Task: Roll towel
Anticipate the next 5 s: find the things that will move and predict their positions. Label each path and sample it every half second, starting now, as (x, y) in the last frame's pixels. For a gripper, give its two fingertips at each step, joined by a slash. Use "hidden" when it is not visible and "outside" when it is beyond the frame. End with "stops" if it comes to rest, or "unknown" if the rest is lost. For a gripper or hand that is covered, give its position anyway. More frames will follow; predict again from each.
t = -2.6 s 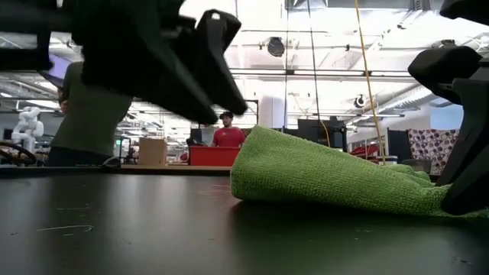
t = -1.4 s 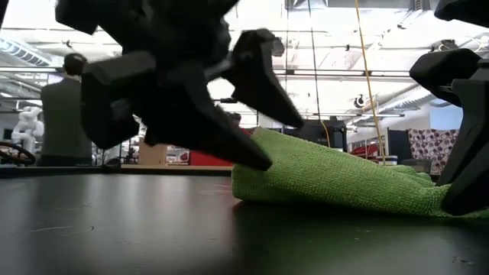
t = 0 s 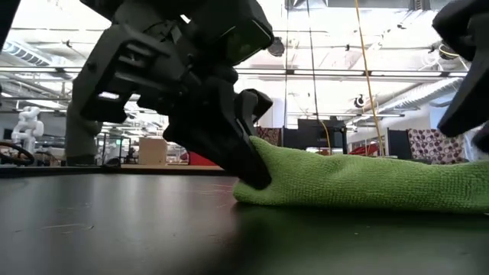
green towel: (359, 180) (361, 180) (364, 183) (359, 185) (356, 184) (354, 182) (355, 182) (359, 185) (364, 188) (365, 188) (359, 183)
left gripper: (264, 185)/(269, 174) (268, 177)/(264, 173) (277, 192)/(231, 189) (276, 191)/(230, 189) (265, 172)/(242, 162) (249, 139)/(263, 117) (241, 132)/(272, 104) (245, 161)/(266, 138) (248, 190)/(259, 172) (246, 201)/(243, 189) (235, 184)/(212, 182)
right gripper: (478, 147)/(445, 133) (445, 137)/(439, 132) (429, 154)/(426, 147) (448, 193)/(431, 168) (465, 209)/(447, 179) (480, 208)/(470, 184) (487, 200)/(482, 181) (487, 182)/(476, 164) (487, 164)/(470, 148) (487, 160)/(461, 139) (487, 180)/(445, 141)

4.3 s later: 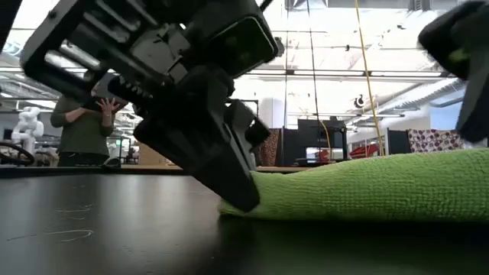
green towel: (367, 190) (361, 185) (349, 185) (336, 184) (330, 178) (348, 186) (358, 193) (354, 188) (344, 186) (334, 186) (323, 186)
left gripper: (251, 208)/(255, 192) (240, 191)/(224, 185) (236, 174)/(209, 177) (246, 154)/(246, 162) (261, 94)/(296, 86) (243, 188)/(280, 150) (240, 209)/(252, 187) (218, 206)/(226, 191) (216, 194)/(217, 184) (221, 180)/(213, 175) (226, 166)/(209, 166)
right gripper: (487, 153)/(467, 138) (487, 172)/(451, 140) (479, 201)/(450, 167) (457, 214)/(445, 189) (444, 213)/(439, 192) (467, 214)/(463, 191) (478, 209)/(473, 182) (487, 127)/(457, 114) (470, 133)/(441, 122) (446, 166)/(427, 152) (423, 199)/(413, 182)

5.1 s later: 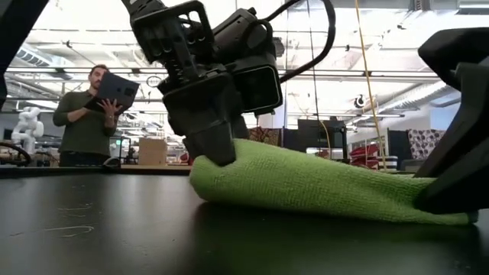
green towel: (321, 186) (325, 178) (329, 177) (334, 184) (340, 184) (346, 179) (351, 174) (336, 178) (318, 184) (306, 186) (285, 180)
left gripper: (227, 163)/(208, 164) (219, 139)/(243, 125) (214, 140)/(263, 113) (215, 179)/(262, 143) (220, 194)/(257, 162) (228, 194)/(248, 173) (235, 195)/(239, 185) (224, 186)/(230, 177) (208, 186)/(225, 174) (161, 187)/(208, 168) (130, 197)/(183, 172)
right gripper: (418, 205)/(410, 188) (427, 206)/(418, 187) (429, 207)/(419, 188) (419, 209)/(409, 190) (415, 185)/(407, 168) (415, 143)/(408, 131) (415, 101)/(410, 93) (411, 170)/(401, 142) (401, 213)/(396, 182) (406, 217)/(388, 188) (384, 202)/(364, 179)

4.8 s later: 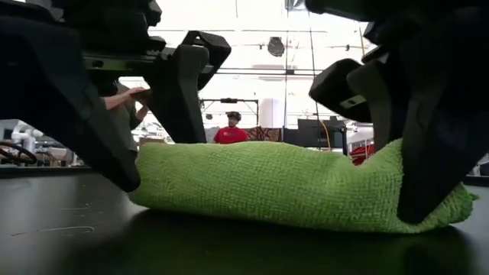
green towel: (300, 186) (264, 171) (234, 168) (209, 167) (203, 169) (209, 174) (207, 172) stops
left gripper: (134, 188)/(197, 165) (125, 212)/(161, 183) (120, 206)/(135, 191) (95, 208)/(114, 192) (90, 209)/(110, 192) (86, 208)/(119, 189) (102, 88)/(152, 99) (97, 59)/(77, 53) (100, 68)/(75, 59) (106, 78)/(98, 74) (122, 84)/(118, 80)
right gripper: (409, 220)/(384, 191) (346, 176)/(335, 162) (297, 157)/(307, 148) (288, 148)/(305, 139) (297, 110)/(311, 107) (340, 38)/(330, 45) (382, 22)/(362, 23) (396, 38)/(378, 36) (342, 62)/(330, 60) (272, 88)/(268, 85) (231, 114)/(229, 110)

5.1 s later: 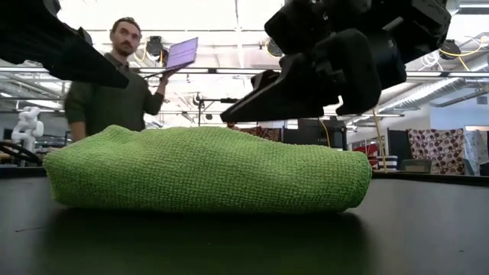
green towel: (206, 171) (203, 171) (200, 172) (206, 172) (246, 171) (253, 170) (253, 170) (252, 172) (251, 174) (243, 172) (251, 174)
left gripper: (126, 85)/(122, 81) (130, 82)/(127, 79) (134, 80)/(132, 76) (138, 79)/(136, 75) (142, 84)/(141, 81) (169, 92)/(168, 88) (204, 136)/(207, 132) (210, 164)/(215, 157) (207, 187)/(214, 174) (191, 192)/(199, 176) (200, 194)/(205, 179)
right gripper: (225, 119)/(222, 115) (236, 139)/(229, 134) (247, 158)/(235, 153) (259, 174)/(244, 169) (277, 175)/(264, 170) (287, 142)/(271, 138) (306, 130)/(286, 120) (300, 146)/(283, 137) (287, 168)/(274, 163) (283, 168)/(273, 163) (287, 158)/(275, 152)

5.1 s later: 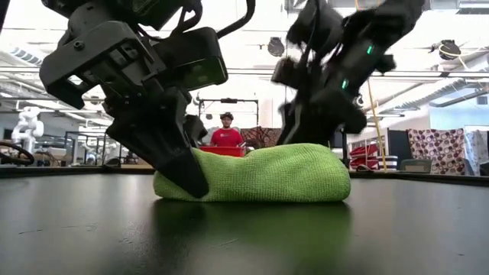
green towel: (253, 174) (257, 175) (260, 177) (261, 178) (272, 176) (283, 173) (283, 173) (284, 176) (289, 180) (294, 177) (293, 176)
left gripper: (203, 195)/(208, 180) (210, 194)/(212, 180) (215, 192)/(215, 180) (217, 192)/(210, 179) (225, 187)/(183, 177) (203, 161)/(205, 151) (185, 127)/(220, 103) (206, 181)/(231, 149) (204, 200)/(226, 172) (223, 194)/(227, 181) (228, 187)/(220, 178)
right gripper: (288, 156)/(276, 149) (315, 131)/(293, 120) (323, 192)/(300, 157) (319, 197)/(308, 175) (332, 187)/(315, 167) (348, 186)/(327, 170) (349, 186)/(328, 170) (348, 186)/(327, 170) (345, 182)/(325, 167) (349, 168)/(326, 155) (362, 174)/(334, 153)

